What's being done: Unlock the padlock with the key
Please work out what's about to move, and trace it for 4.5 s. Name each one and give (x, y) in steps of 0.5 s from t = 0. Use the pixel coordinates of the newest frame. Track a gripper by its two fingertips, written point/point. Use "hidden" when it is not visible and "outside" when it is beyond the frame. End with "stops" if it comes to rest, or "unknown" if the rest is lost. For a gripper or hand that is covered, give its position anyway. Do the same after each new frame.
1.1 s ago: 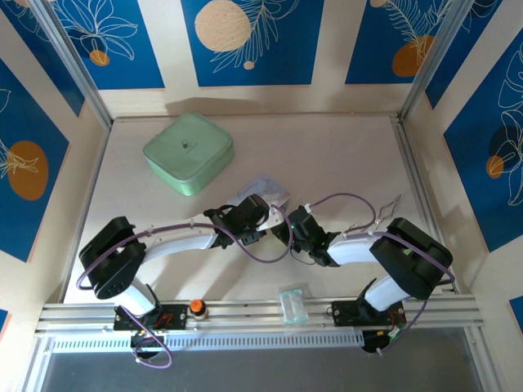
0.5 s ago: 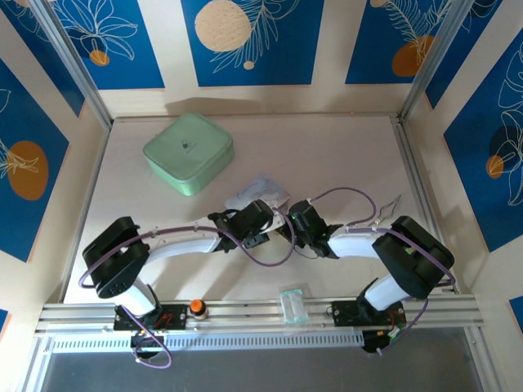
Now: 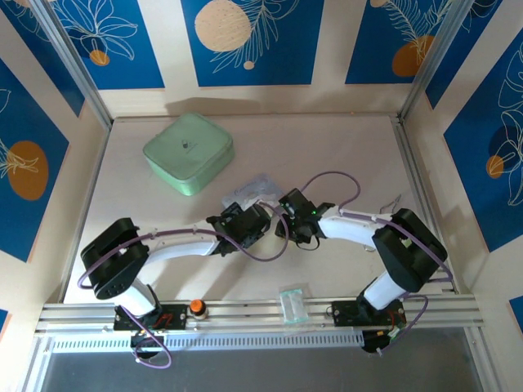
robot's left gripper: (237, 210)/(252, 228) (219, 209)/(241, 222) (208, 206)/(233, 218) (207, 202)/(235, 212) (173, 193)/(205, 197) (145, 194)/(176, 193) (141, 195)/(171, 191) (148, 190)/(177, 188) stops
robot's right gripper: (283, 232)/(290, 234) (299, 241)/(308, 242) (311, 245)/(324, 245) (299, 234)/(321, 233) (308, 196)/(336, 198) (345, 181)/(372, 188) (343, 180)/(369, 184) (337, 181)/(362, 182) stops

